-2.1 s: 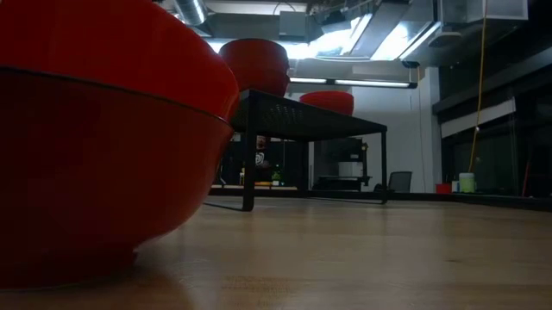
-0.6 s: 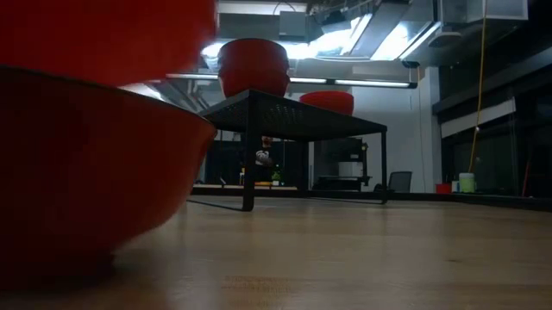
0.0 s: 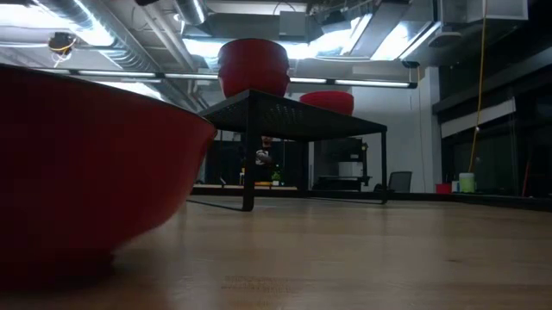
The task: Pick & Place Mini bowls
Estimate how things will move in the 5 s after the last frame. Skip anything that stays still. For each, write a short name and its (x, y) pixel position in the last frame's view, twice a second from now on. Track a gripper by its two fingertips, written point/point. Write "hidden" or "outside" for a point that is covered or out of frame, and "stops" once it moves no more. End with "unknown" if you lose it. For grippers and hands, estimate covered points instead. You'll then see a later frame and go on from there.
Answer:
red ribbed mini bowl: hidden hidden hidden hidden hidden hidden hidden hidden hidden (304, 1) (314, 15)

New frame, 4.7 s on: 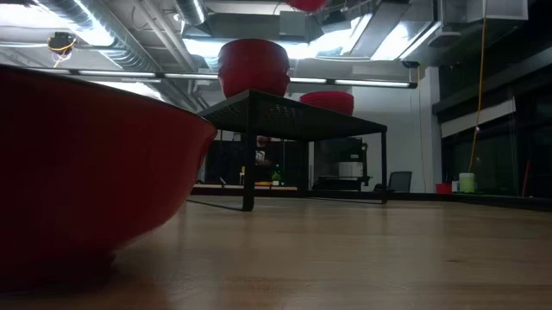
red ribbed mini bowl: (304, 1) (321, 24) (329, 50) (325, 79) (333, 94) (333, 100) stops
right gripper: outside outside (316, 39)/(321, 40) (311, 71)/(317, 72) (317, 88)/(322, 89) (316, 86)/(323, 89) outside outside outside outside outside

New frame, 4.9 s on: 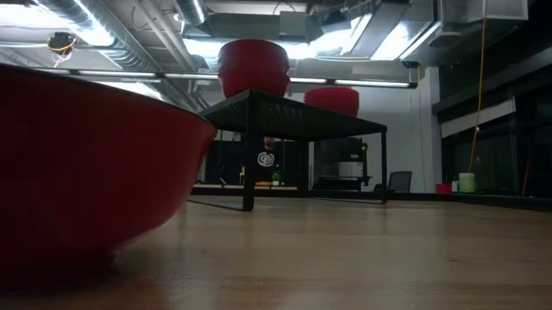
glossy red bowl with dark rim: (82, 172) (82, 172) (82, 172) (82, 172) (84, 169) (95, 142) (98, 81) (99, 29) (121, 5) (147, 1) (194, 0)

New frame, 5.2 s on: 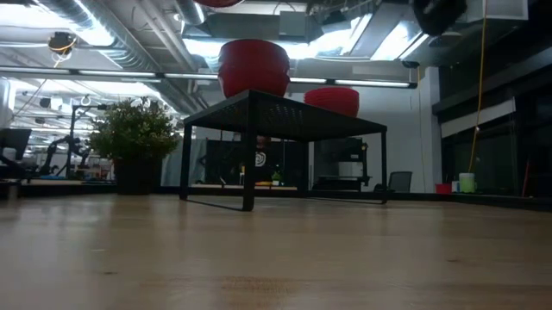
glossy red bowl with dark rim: (217, 0) (248, 0) hidden (268, 0) (255, 3) (254, 25) (254, 42) (254, 50) stops
left gripper: outside outside outside outside outside outside (249, 28)/(246, 30) (249, 34)/(247, 36) (254, 33)/(249, 34) (264, 16)/(256, 13) outside
right gripper: outside outside (459, 3)/(463, 1) (455, 25)/(459, 22) (442, 59)/(446, 55) (441, 66)/(444, 62) stops

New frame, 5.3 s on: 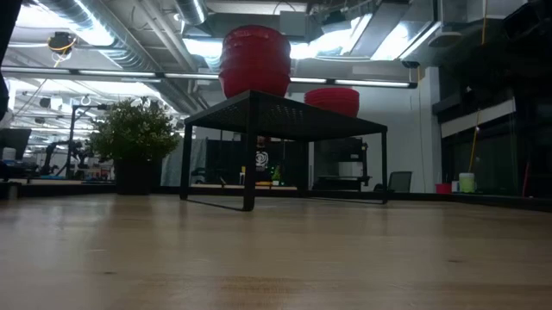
left gripper: outside outside outside (178, 59)/(142, 67) (152, 71)/(121, 87) (126, 84)/(100, 107) (141, 73)/(114, 93) (149, 74)/(142, 77) stops

